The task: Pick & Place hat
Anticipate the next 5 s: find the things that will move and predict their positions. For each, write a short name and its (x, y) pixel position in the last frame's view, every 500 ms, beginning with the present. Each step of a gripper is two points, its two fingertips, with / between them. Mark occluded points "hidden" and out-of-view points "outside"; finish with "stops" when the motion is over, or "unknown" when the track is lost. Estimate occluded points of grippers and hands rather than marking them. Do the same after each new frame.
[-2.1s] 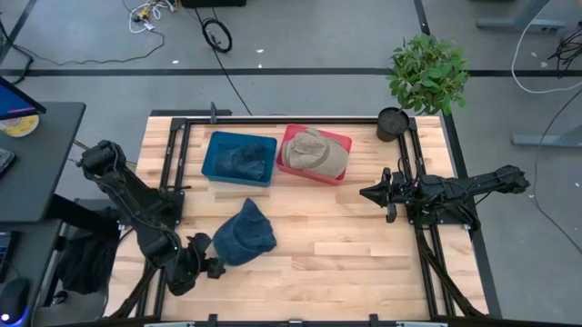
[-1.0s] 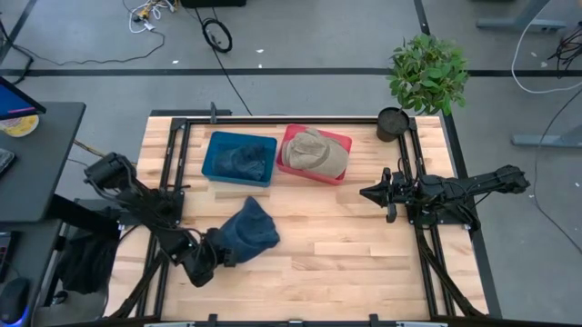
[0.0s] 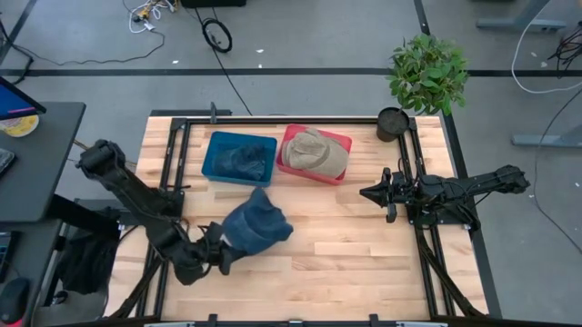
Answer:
blue denim cap: (255, 224) (243, 188) (240, 167) (242, 155) (241, 151) (244, 158) (246, 161) stops
robot's left gripper: (247, 253)/(247, 253) (235, 219)/(235, 219) (221, 189)/(221, 190) (225, 174)/(225, 174) (228, 168)/(228, 168) (228, 174)/(228, 175) (228, 177)/(228, 178) (223, 169)/(224, 172) (222, 147)/(227, 157) (238, 138)/(238, 139) (245, 162)/(245, 162)

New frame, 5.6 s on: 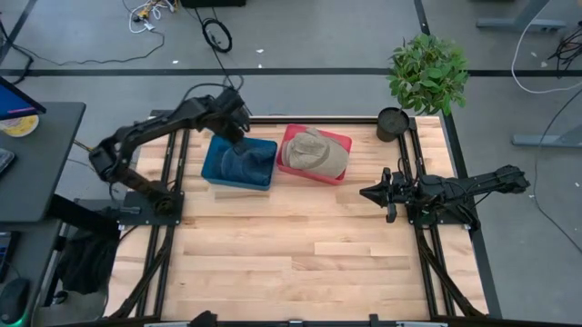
robot's left gripper: (244, 139)/(244, 140) (245, 130)/(245, 130) (262, 150)/(262, 150) (282, 194)/(282, 195) (290, 201)/(290, 202) (299, 183)/(299, 184) (302, 160)/(302, 161) (264, 147)/(263, 148) (182, 128)/(182, 129) (121, 117)/(121, 119) (106, 121)/(106, 122)

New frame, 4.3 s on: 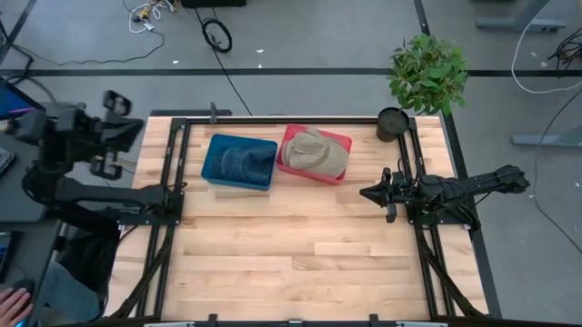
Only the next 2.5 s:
robot's left gripper: (146, 121)/(146, 122) (101, 120)/(101, 121) (132, 135)/(132, 137) (175, 157)/(175, 158) (216, 178)/(216, 179) (228, 189)/(228, 190)

